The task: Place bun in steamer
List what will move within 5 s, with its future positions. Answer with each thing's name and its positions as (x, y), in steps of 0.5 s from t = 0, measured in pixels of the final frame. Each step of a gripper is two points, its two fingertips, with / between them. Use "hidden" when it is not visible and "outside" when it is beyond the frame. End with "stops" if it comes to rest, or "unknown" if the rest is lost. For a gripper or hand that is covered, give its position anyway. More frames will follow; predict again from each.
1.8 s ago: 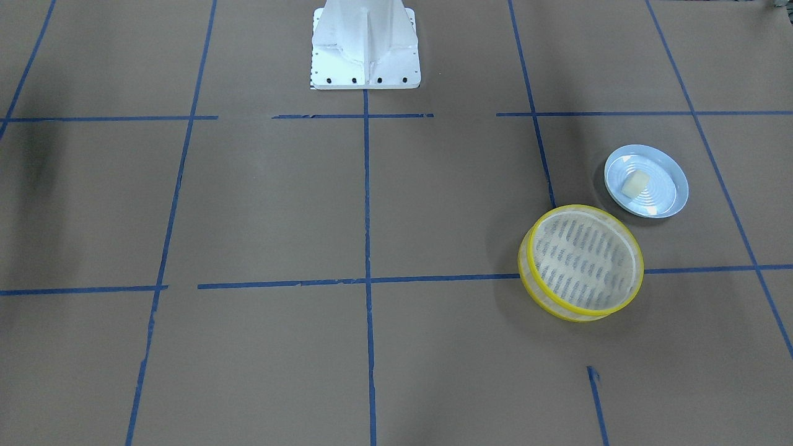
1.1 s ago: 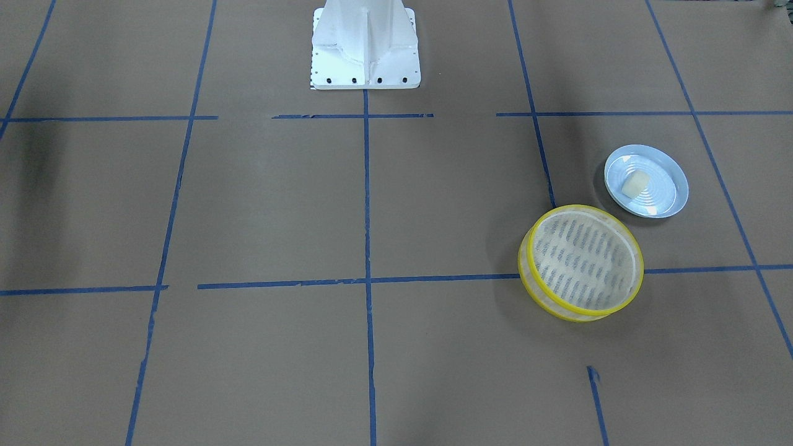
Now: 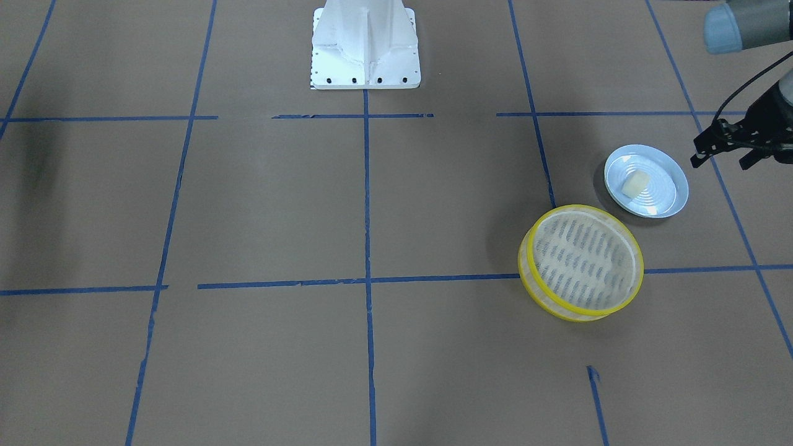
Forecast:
small white bun: (636, 185) (636, 185) (636, 185) (636, 185) (636, 185) (636, 185) (636, 185) (642, 180) (649, 173) (657, 167) (645, 190)
robot's left gripper: (741, 166)/(696, 163) (693, 171)/(652, 171) (671, 176)/(633, 175) (664, 184)/(626, 183) (660, 186)/(622, 186) (655, 183)/(618, 182) (647, 183)/(619, 182) (638, 183)/(626, 183) (637, 179)/(629, 179) (649, 162)/(639, 163) (675, 172)/(664, 174)

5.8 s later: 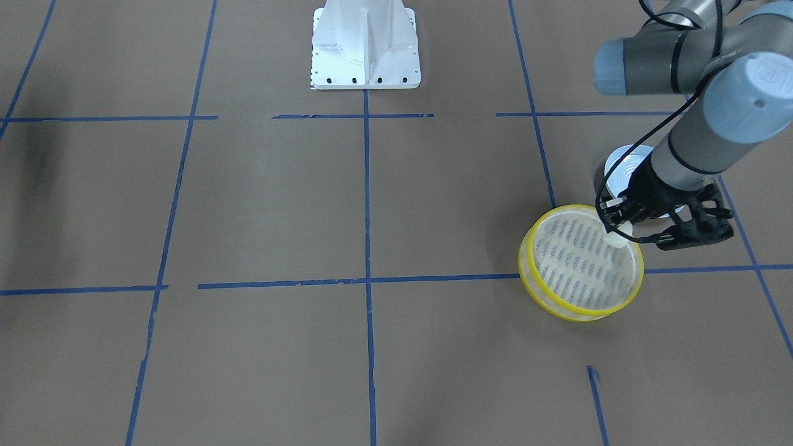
small white bun: (619, 234) (607, 240) (594, 245) (584, 249) stops
robot's left gripper: (625, 224)/(612, 225) (585, 246)/(574, 247) (584, 245)/(573, 247) (587, 246)/(570, 248) (600, 242)/(559, 247) (594, 236)/(551, 239) (652, 219)/(602, 221) outside/(769, 197) outside outside outside

